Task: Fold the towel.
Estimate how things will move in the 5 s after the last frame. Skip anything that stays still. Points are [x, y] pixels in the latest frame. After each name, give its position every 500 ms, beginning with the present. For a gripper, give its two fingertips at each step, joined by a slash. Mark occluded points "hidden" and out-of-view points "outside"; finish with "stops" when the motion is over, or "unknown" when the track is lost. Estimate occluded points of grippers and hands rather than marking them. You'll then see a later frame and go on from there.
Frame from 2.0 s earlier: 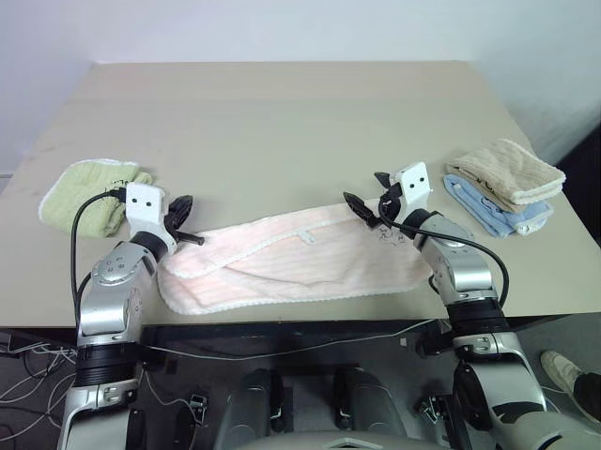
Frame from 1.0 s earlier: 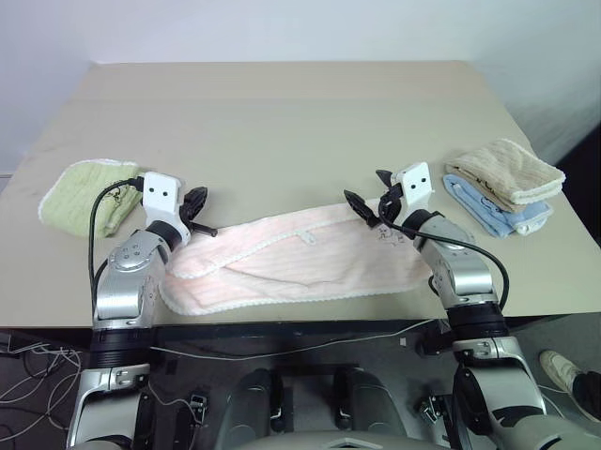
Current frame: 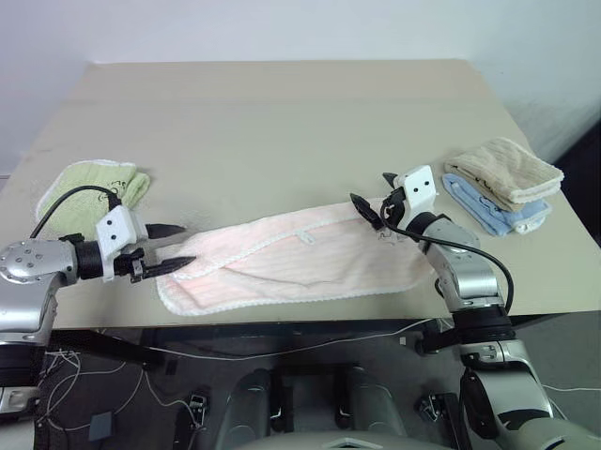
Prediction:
pink towel: [294, 257] [294, 257] [294, 257] [294, 257] [294, 257] [294, 257] [294, 256] [288, 223] [276, 128] [286, 219] [285, 233]
left gripper: [186, 229]/[196, 258] [204, 264]/[200, 297] [188, 252]/[187, 280] [182, 259]/[181, 265] [184, 241]/[184, 247] [190, 241]/[190, 247] [191, 234]/[192, 239] [167, 174]/[171, 178] [104, 96]/[110, 100] [140, 249]/[143, 255] [139, 265]/[142, 271]
right gripper: [350, 193]/[382, 172] [350, 196]/[382, 176] [349, 197]/[381, 178] [348, 200]/[380, 181] [393, 212]/[408, 172] [394, 215]/[400, 176] [400, 200]/[398, 193] [409, 171]/[407, 166] [430, 114]/[430, 108] [435, 233]/[435, 226] [438, 250]/[438, 244]

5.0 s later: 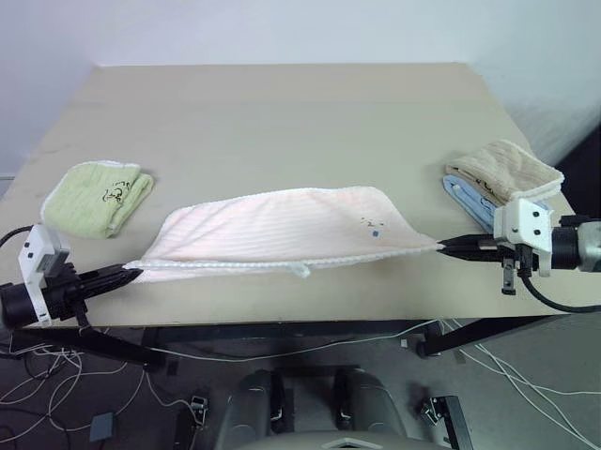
pink towel: [285, 233] [281, 223] [281, 214] [280, 215] [279, 216] [279, 216] [279, 216] [291, 213] [306, 209] [305, 211] [278, 214]
left gripper: [139, 265]/[142, 271] [153, 216]/[157, 220] [161, 206]/[165, 209] [151, 189]/[172, 200] [141, 172]/[178, 191] [196, 192]/[227, 217] [253, 214]/[275, 246] [259, 225]/[280, 258] [264, 233]/[284, 266] [267, 238]/[287, 270] [267, 239]/[289, 270]
right gripper: [438, 250]/[438, 244] [407, 202]/[408, 196] [391, 186]/[393, 181] [401, 188]/[419, 176] [410, 190]/[445, 171] [394, 201]/[417, 207] [378, 210]/[390, 236] [398, 197]/[406, 219] [420, 188]/[426, 199] [391, 189]/[395, 193] [303, 233]/[308, 226]

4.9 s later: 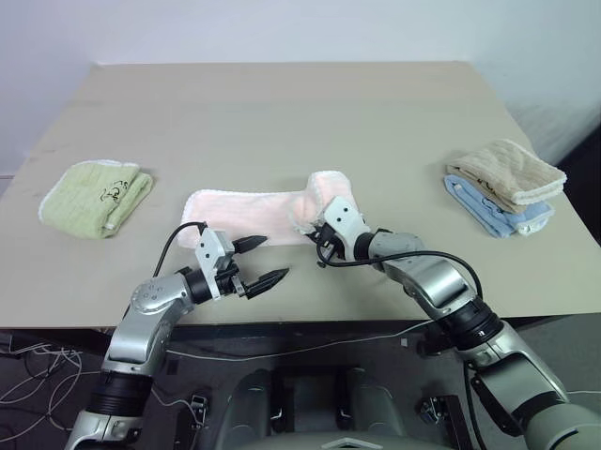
pink towel: [278, 214] [278, 214] [277, 214] [274, 215] [273, 216] [275, 216] [275, 216] [275, 216] [275, 216] [239, 205] [253, 198]
left gripper: [268, 238]/[289, 269] [265, 245]/[287, 275] [252, 243]/[277, 268] [236, 244]/[266, 257] [230, 242]/[262, 253] [219, 243]/[234, 229] [208, 242]/[218, 223] [196, 242]/[202, 226] [191, 238]/[193, 232] [144, 194]/[147, 189] [222, 185]/[225, 185]
right gripper: [305, 233]/[309, 228] [296, 233]/[306, 217] [321, 195]/[325, 189] [312, 206]/[314, 202] [309, 210]/[311, 206] [315, 184]/[318, 180] [319, 181]/[322, 178] [321, 181]/[324, 177] [324, 179]/[327, 175] [334, 174]/[337, 171] [350, 181]/[353, 177]

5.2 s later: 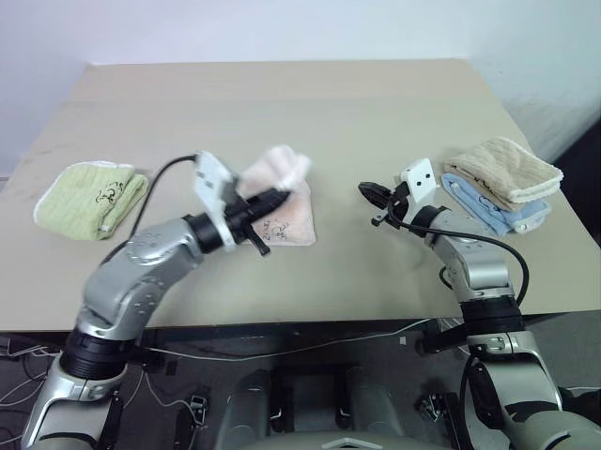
pink towel: [272, 196] [277, 208] [277, 210] [277, 212] [277, 213] [279, 213] [284, 213] [294, 212] [284, 198] [37, 128] [57, 198]
left gripper: [285, 191]/[289, 194] [296, 212]/[312, 226] [271, 191]/[289, 205] [260, 200]/[266, 204] [243, 210]/[247, 207] [220, 206]/[226, 194] [254, 223]/[262, 207] [270, 220]/[274, 215] [257, 202]/[261, 198] [11, 152]/[10, 146] [73, 221]/[74, 212]
right gripper: [359, 187]/[362, 183] [362, 186]/[365, 182] [336, 178]/[339, 174] [297, 199]/[300, 196] [303, 204]/[306, 200] [323, 186]/[326, 181] [328, 186]/[331, 182] stops

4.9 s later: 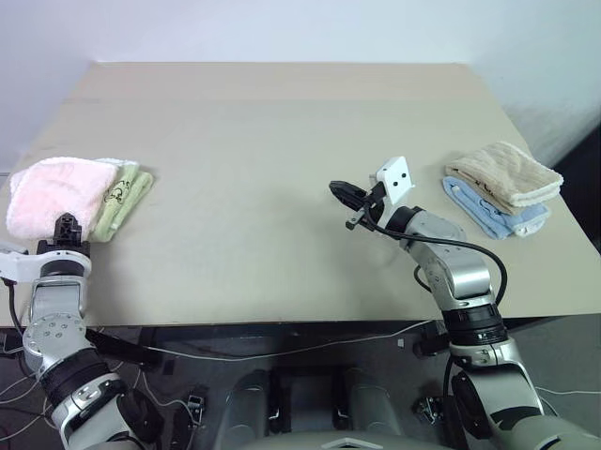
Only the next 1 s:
pink towel: [59, 198] [51, 200] [45, 203]
left gripper: [68, 220]/[68, 214] [97, 224]/[100, 207] [211, 193]/[246, 198]

